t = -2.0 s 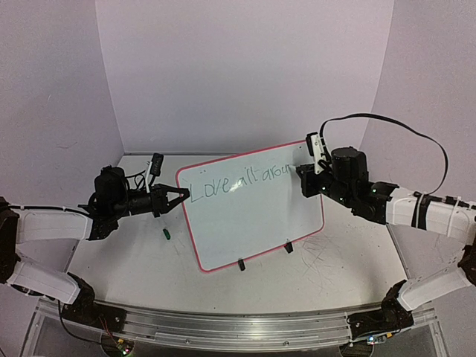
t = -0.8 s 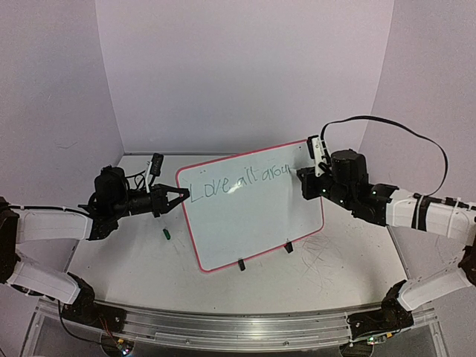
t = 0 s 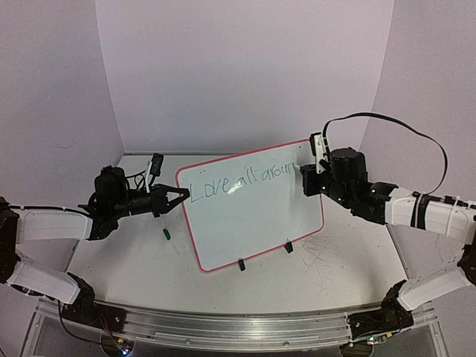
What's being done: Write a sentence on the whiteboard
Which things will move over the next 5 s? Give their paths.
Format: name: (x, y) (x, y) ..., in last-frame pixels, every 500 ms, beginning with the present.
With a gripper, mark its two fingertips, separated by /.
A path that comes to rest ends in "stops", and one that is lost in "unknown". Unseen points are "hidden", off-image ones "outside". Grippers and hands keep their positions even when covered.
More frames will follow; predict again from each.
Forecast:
white marker pen: (300, 168) (300, 173) (307, 169) (307, 167) (304, 167) (303, 172) (304, 169) (303, 160) (304, 164) (306, 170) (310, 168)
robot's right gripper: (303, 169)/(304, 169) (304, 174)/(305, 174) (311, 168)/(313, 167) (308, 168)/(310, 168) (306, 168)/(307, 168) (305, 174)/(307, 173) (308, 171)/(310, 170) (305, 158)/(307, 158) (306, 163)/(308, 162) (308, 172)/(310, 172) (316, 169)/(318, 169)

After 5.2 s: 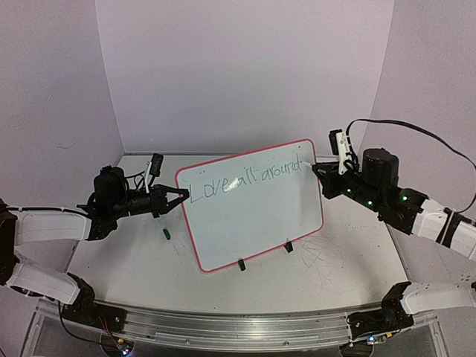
white marker pen: (312, 167) (244, 204) (226, 221) (213, 215) (212, 216) (210, 217) (209, 219) (209, 222) (210, 222) (211, 221) (212, 216)
robot's right gripper: (314, 167)/(316, 167) (248, 204)/(249, 202) (231, 221)/(232, 219) (214, 218)/(215, 216) (212, 218)/(213, 216) (212, 218)/(213, 217) (212, 221)/(213, 219) (212, 225)/(214, 223) (213, 224)/(214, 223) (214, 223)/(215, 222) (216, 217)/(218, 215)

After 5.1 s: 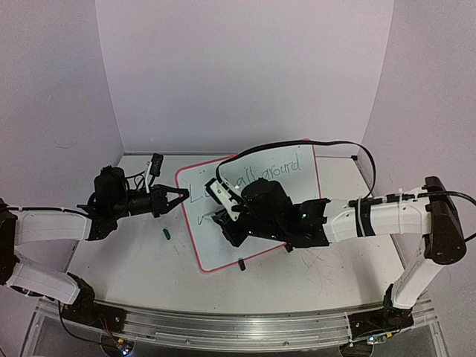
white marker pen: (213, 216) (213, 216) (215, 222) (216, 228) (213, 229) (215, 223) (219, 217) stops
robot's right gripper: (216, 217)/(218, 215) (216, 218)/(218, 216) (218, 223)/(219, 222) (220, 231)/(221, 229) (213, 233)/(214, 231) (220, 227)/(222, 225) (222, 220)/(224, 218) stops

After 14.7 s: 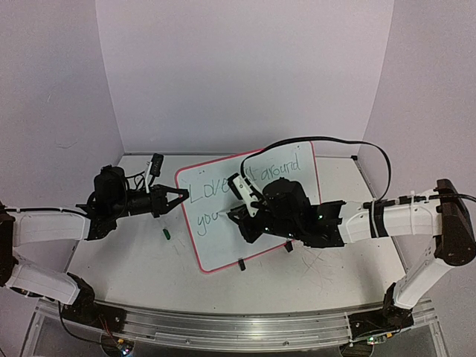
white marker pen: (228, 213) (229, 213) (232, 215) (235, 214) (236, 215) (238, 213) (244, 204) (268, 179) (297, 154) stops
robot's left gripper: (186, 194)/(187, 194) (186, 194)/(187, 194) (186, 194)/(187, 194) (187, 194)/(187, 194) (187, 194)/(187, 194) (187, 194)/(187, 194) (186, 194)/(187, 194) (183, 195)/(185, 197) (171, 192)/(179, 195) (144, 215)/(158, 205) (155, 231)/(169, 222)
robot's right gripper: (231, 213)/(233, 212) (232, 216)/(233, 214) (233, 219)/(234, 218) (238, 214)/(239, 213) (237, 216)/(239, 215) (238, 217)/(240, 216) (237, 217)/(239, 216) (270, 177)/(271, 176) (302, 153)/(304, 152) (297, 156)/(299, 155) (297, 156)/(299, 156)

